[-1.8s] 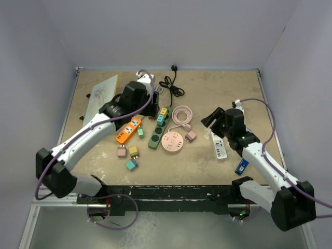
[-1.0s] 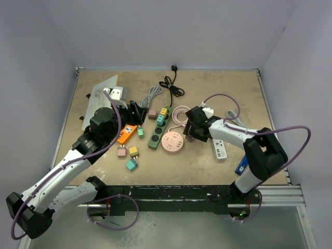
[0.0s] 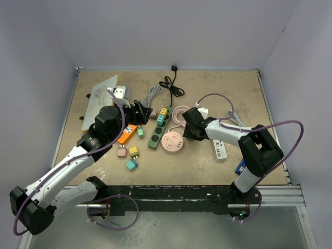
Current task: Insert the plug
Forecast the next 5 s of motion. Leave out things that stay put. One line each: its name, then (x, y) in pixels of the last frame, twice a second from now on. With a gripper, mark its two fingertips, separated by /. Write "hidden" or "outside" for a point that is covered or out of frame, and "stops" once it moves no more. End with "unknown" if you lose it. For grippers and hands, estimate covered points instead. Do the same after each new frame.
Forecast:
pink plug adapter: hidden (186, 110) (180, 115) (176, 121) hidden (155, 131) (156, 132) hidden hidden hidden hidden
robot's left gripper: (139, 107)/(151, 108) (151, 100)/(162, 100) (170, 111)/(178, 112) (174, 122)/(176, 123) (162, 119)/(165, 120) (151, 125)/(155, 127) (154, 131)/(158, 133) (154, 126)/(158, 127) (155, 127)/(159, 128) stops
robot's right gripper: (187, 135)/(194, 137) (182, 113)/(189, 110) (173, 121)/(177, 113) (172, 126)/(175, 118) (170, 131)/(177, 115) (178, 122)/(190, 121) (179, 123)/(190, 128) (181, 122)/(193, 127) (182, 123)/(194, 127) (184, 122)/(197, 127) (185, 122)/(198, 127)

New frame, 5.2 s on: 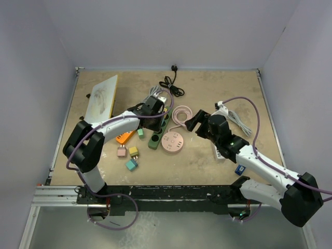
green plug adapter: (141, 133) (141, 133) (141, 133) (141, 133) (141, 133) (141, 133) (141, 133) (141, 133) (141, 133) (141, 133) (149, 121)
robot's left gripper: (155, 130)/(159, 131) (156, 131)/(159, 132) (153, 130)/(162, 132) (155, 126)/(162, 127) (154, 129)/(158, 130) (154, 131)/(158, 132) (155, 130)/(158, 132) (151, 124)/(161, 126) (136, 129)/(146, 128) (137, 131)/(142, 130) (141, 119)/(146, 119)

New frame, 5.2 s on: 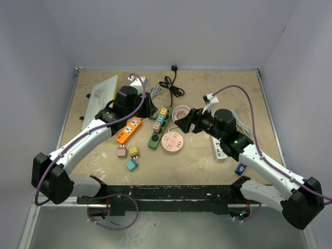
green plug adapter: (154, 114) (169, 113) (168, 124) (169, 115) (170, 106) (171, 96) (170, 94) (169, 93) (164, 94) (156, 115) (149, 135)
robot's left gripper: (152, 109)/(156, 109) (169, 111)/(171, 113) (168, 121)/(168, 125) (167, 124)/(167, 129) (167, 106)/(169, 113) (167, 92)/(168, 95) (168, 92)/(168, 93) (168, 92)/(168, 93) (161, 94)/(164, 95) (141, 122)/(145, 123) (148, 133)/(152, 134)
robot's right gripper: (176, 121)/(186, 118) (169, 126)/(174, 117) (169, 131)/(170, 122) (168, 129)/(168, 125) (174, 112)/(175, 109) (174, 99)/(174, 96) (174, 96)/(175, 94) (174, 93)/(175, 91) (182, 102)/(186, 100) (190, 109)/(198, 111) (193, 114)/(202, 119)

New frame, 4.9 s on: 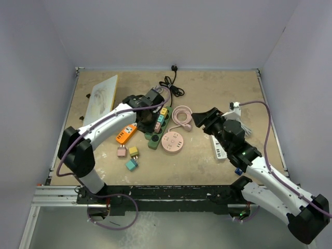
robot's left gripper: (147, 132)/(151, 134) (152, 132)/(156, 134) (152, 133)/(156, 134) (151, 134)/(155, 135) (151, 134)/(155, 136) (151, 136)/(155, 137) (150, 133)/(156, 135) (147, 127)/(159, 130) (151, 135)/(155, 136) (151, 137)/(155, 138) (148, 136)/(157, 139)
robot's right gripper: (193, 114)/(202, 118) (197, 114)/(206, 120) (202, 114)/(211, 121) stops

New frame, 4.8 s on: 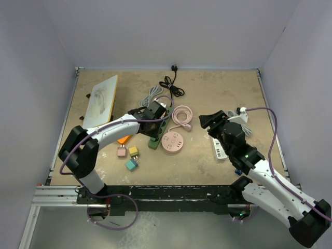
dusty pink plug adapter: hidden hidden hidden (153, 115) (153, 114) (159, 111) (164, 109) (166, 104) (166, 98) (165, 96) (165, 102)
robot's left gripper: (152, 135)/(156, 136) (147, 114)/(158, 116) (147, 115)/(154, 115) (148, 111)/(157, 111) (149, 113)/(156, 113) (152, 99)/(159, 97) (162, 107)/(165, 103) (164, 102)/(164, 96) (165, 93)/(168, 92) (166, 91)/(169, 100) (169, 100)/(169, 109)
robot's right gripper: (201, 116)/(209, 122) (201, 114)/(210, 121) (201, 113)/(209, 120) (199, 114)/(208, 121) (198, 114)/(207, 120) (189, 112)/(198, 115) (167, 109)/(177, 106) (162, 107)/(173, 102) (169, 106)/(178, 100) (175, 104)/(184, 106) (165, 102)/(174, 104)

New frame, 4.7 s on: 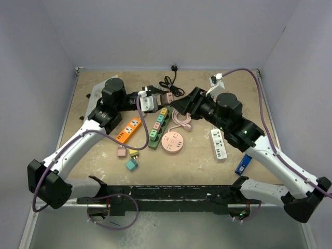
dusty pink plug adapter: (167, 99) (163, 106) hidden hidden hidden (179, 99) hidden hidden (176, 134) stops
robot's left gripper: (169, 94)/(171, 103) (169, 103)/(168, 112) (167, 104)/(167, 113) (167, 102)/(167, 111) (166, 101)/(166, 113) (146, 99)/(155, 109) (115, 111)/(127, 109) (112, 116)/(123, 113) stops
robot's right gripper: (172, 102)/(181, 105) (164, 101)/(171, 103) (162, 102)/(170, 104) (161, 105)/(168, 106) (163, 105)/(167, 105) (179, 104)/(182, 103) (174, 123)/(176, 120) (175, 135)/(176, 132) stops

